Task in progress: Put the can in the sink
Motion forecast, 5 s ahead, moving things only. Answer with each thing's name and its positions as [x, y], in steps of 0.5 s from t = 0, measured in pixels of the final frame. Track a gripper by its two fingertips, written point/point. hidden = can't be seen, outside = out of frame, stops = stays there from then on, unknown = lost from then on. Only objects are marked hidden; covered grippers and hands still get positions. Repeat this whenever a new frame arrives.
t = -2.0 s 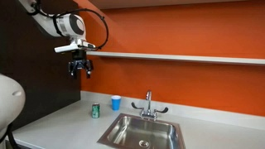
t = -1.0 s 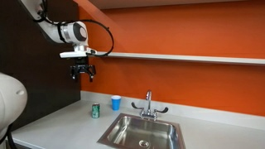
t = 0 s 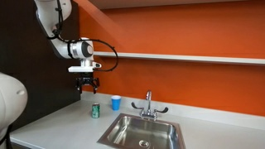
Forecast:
gripper: [95, 93]/[82, 94] [93, 98]/[80, 98] [93, 103]/[81, 103] [96, 106]/[84, 106] [98, 108]/[86, 108] [100, 108]/[89, 108] [101, 108]/[90, 108] [102, 108]/[91, 108] [103, 108]/[92, 108] [101, 109]/[94, 109] [101, 109]/[94, 109]

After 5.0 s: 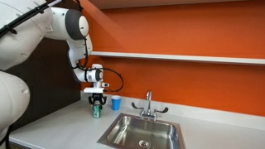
green soda can: [97, 111] [97, 110] [97, 110] [97, 106] [98, 106] [102, 108] [109, 112] [115, 115] [122, 118] [126, 120] [127, 123]
gripper: [101, 109]/[94, 109] [102, 109]/[95, 109] [102, 108]/[95, 108] [101, 103]/[94, 103] [102, 104]/[95, 104] [107, 106]/[100, 106] [114, 110]/[107, 109] [120, 114]/[113, 112] [128, 117]/[121, 115] [131, 119]/[124, 116] [132, 123]/[125, 120]

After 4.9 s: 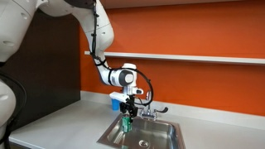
green soda can: [127, 123] [128, 126] [128, 128] [127, 131] [126, 133] [124, 136] [124, 137] stops
gripper: [131, 122]/[125, 119] [133, 126]/[126, 123] [133, 128]/[126, 125] [132, 130]/[125, 128] [130, 133]/[124, 130] [129, 135]/[123, 132] [128, 136]/[122, 133] [128, 138]/[122, 135] [128, 138]/[122, 135] [129, 138]/[121, 133] [129, 137]/[120, 133]

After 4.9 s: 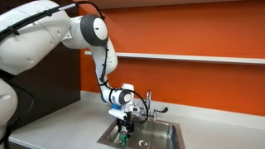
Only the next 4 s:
gripper: [129, 137]/[120, 133] [128, 134]/[119, 130] [129, 130]/[120, 126] [130, 124]/[122, 120] [130, 120]/[121, 116] [127, 119]/[117, 116] [120, 119]/[110, 117] [112, 123]/[101, 120] [111, 123]/[100, 120]

